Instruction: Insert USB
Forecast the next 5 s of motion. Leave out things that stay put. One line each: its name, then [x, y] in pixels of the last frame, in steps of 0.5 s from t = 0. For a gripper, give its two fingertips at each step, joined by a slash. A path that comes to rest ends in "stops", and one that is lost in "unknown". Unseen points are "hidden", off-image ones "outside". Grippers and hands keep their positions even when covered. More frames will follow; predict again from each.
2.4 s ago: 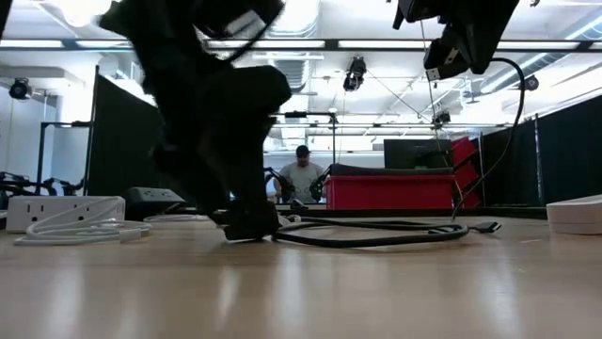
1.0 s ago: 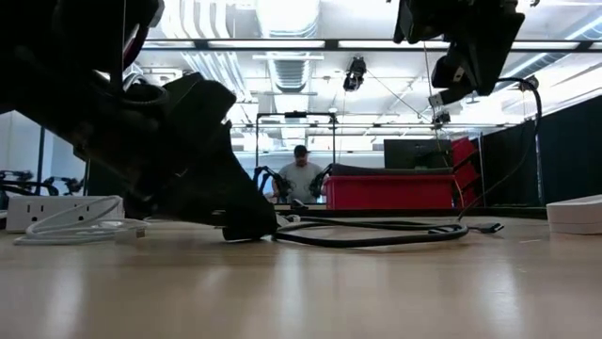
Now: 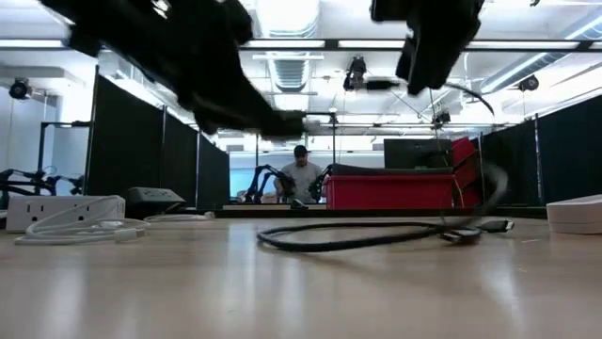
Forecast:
black USB charger: [285, 124] [292, 99] [299, 74] [295, 47] [295, 29] [306, 25] [305, 28] [305, 35] [302, 39] [295, 36] [295, 38]
thick black braided USB cable: [395, 209] [402, 203] [410, 197] [414, 182] [420, 172] [428, 175] [429, 177] [425, 180] [419, 180] stops
thin black USB cable: [467, 146] [461, 139] [455, 131] [456, 123] [467, 116] [470, 116] [467, 117] [464, 121] [458, 125] stops
left gripper: [298, 121]/[289, 132] [303, 94]/[294, 108] [308, 68]/[300, 83] [303, 39]/[296, 57] [302, 19]/[296, 39] [312, 15]/[305, 36] [311, 18]/[304, 39] [310, 26]/[304, 46] [308, 31]/[301, 51] [301, 27]/[293, 48] [300, 29]/[292, 50]
right gripper: [436, 89]/[414, 93] [439, 71]/[415, 72] [441, 54]/[417, 50] [440, 40]/[415, 32] [440, 38]/[415, 29] [444, 42]/[419, 33] [439, 45]/[416, 35] [429, 54]/[407, 43] [424, 64]/[401, 53] stops

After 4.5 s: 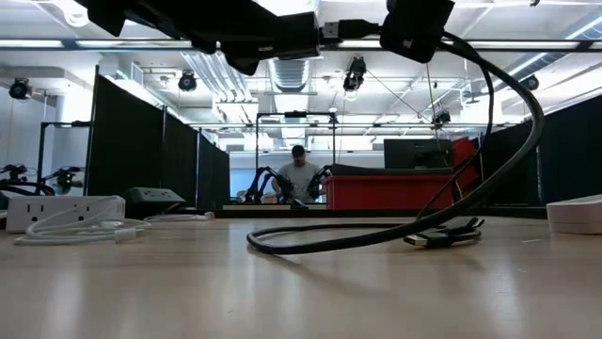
black USB charger: [295, 36] [295, 38] [295, 40] [294, 43] [288, 51] [290, 46] [294, 37] [298, 29] [302, 16] hidden hidden
thick black braided USB cable: [419, 179] [418, 180] [417, 180] [416, 182] [414, 189] [409, 189] [403, 188] [396, 187] [390, 182] [390, 172] [356, 163]
thin black USB cable: [458, 122] [456, 124] [453, 126] [451, 127] [446, 129] [445, 127] [444, 125] [444, 123] [429, 128] [405, 120] [417, 90]
left gripper: [301, 27]/[293, 48] [300, 29]/[292, 50] [300, 31]/[292, 51] [298, 35]/[290, 54] [292, 43]/[284, 62] [294, 37]/[285, 58] [299, 29]/[290, 49] [303, 21]/[294, 41] [305, 7]/[298, 28] [298, 1]/[293, 5] outside
right gripper: [424, 63]/[401, 52] [422, 64]/[399, 53] [419, 66]/[397, 55] [416, 67]/[394, 57] [410, 66]/[386, 57] [410, 63]/[386, 53] [412, 59]/[388, 48] [413, 55]/[390, 43] [421, 36]/[398, 22] [421, 8]/[400, 3] outside

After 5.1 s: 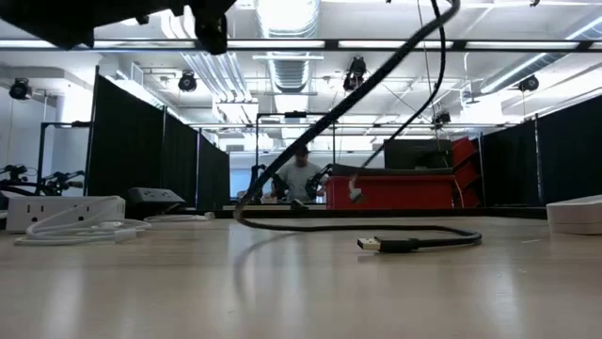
thin black USB cable: [421, 83] [419, 88] [416, 93] [414, 98] [418, 101] [420, 101] [418, 103] [420, 105] [422, 102] [420, 101] [412, 107]

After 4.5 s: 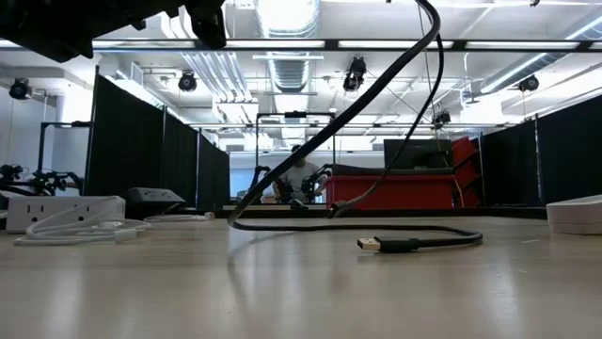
thick black braided USB cable: [344, 157] [342, 163] [339, 168] [341, 169] [348, 168] [349, 166] [346, 165] [342, 163] [347, 160] [351, 159] [354, 158]
thin black USB cable: [420, 101] [412, 107] [403, 114] [406, 116] [414, 106] [407, 101] [394, 100] [385, 97] [360, 98] [358, 97] [339, 102]
left gripper: outside outside outside outside outside outside outside [278, 0]/[282, 2] [258, 0]/[261, 3] [262, 0]/[266, 0] outside
right gripper: outside outside outside outside outside outside outside [375, 24]/[351, 7] [386, 22]/[386, 0] outside outside

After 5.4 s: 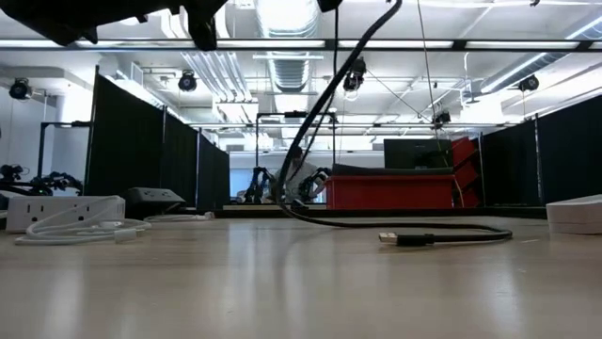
black USB charger: hidden hidden hidden hidden hidden [598, 143] [598, 160] [596, 173] [589, 168] [595, 176] [593, 182]
thick black braided USB cable: [356, 157] [355, 158] [376, 161] [416, 164] [419, 161] [423, 155] [431, 156] [436, 156] [433, 157] [436, 159] [438, 163]
thin black USB cable: [323, 105] [315, 103] [349, 133] [431, 188] [520, 208] [578, 221] [581, 220] [583, 218] [584, 218] [586, 216] [589, 209]
left gripper: outside outside outside [247, 0]/[257, 19] [246, 2]/[256, 35] [245, 1]/[257, 43] [248, 0]/[258, 40] stops
right gripper: [329, 10]/[320, 6] [329, 9]/[320, 5] [338, 19]/[327, 13] [374, 43]/[360, 35] [502, 95]/[487, 89] [600, 158]/[591, 154] [600, 174]/[590, 171] [600, 186]/[587, 183] [595, 182]/[578, 180] [600, 191]/[583, 188] [599, 196]/[580, 194]

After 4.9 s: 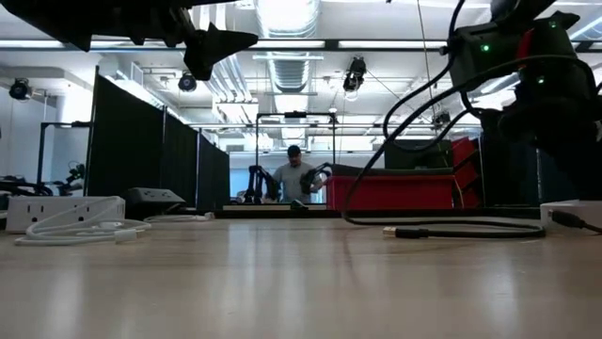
black USB charger: [596, 183] [581, 179] [566, 175] [564, 177] [564, 178] [568, 178] [568, 178] [568, 178] [569, 178] [577, 178] [585, 180]
thick black braided USB cable: [439, 164] [435, 161] [430, 158] [430, 161] [434, 161] [442, 158] [442, 158] [442, 158] [445, 159] [454, 161] [463, 163]
thin black USB cable: [588, 215] [592, 185] [595, 155] [594, 155] [593, 154] [593, 151] [593, 151] [593, 151] [593, 151] [597, 151] [600, 153]
rounded white power strip: [578, 216] [567, 212] [557, 209] [557, 211] [558, 212] [562, 211] [562, 211] [562, 211] [562, 211] [565, 212] [568, 213]
left gripper: [249, 0]/[259, 38] [249, 0]/[259, 37] [249, 0]/[259, 37] [249, 0]/[259, 37] [250, 1]/[258, 39] [253, 5]/[257, 45] [278, 37]/[270, 64] [298, 63]/[279, 79] [296, 66]/[273, 87] [291, 71]/[268, 94] [273, 83]/[253, 100]
right gripper: [600, 197]/[583, 195] [587, 194]/[568, 192] [573, 190]/[553, 188] [533, 189]/[510, 188] [469, 164]/[453, 162] [368, 105]/[374, 97] [355, 103]/[359, 98] [347, 105]/[348, 100] [362, 120]/[363, 111] [388, 142]/[390, 135] [416, 149]/[404, 134]

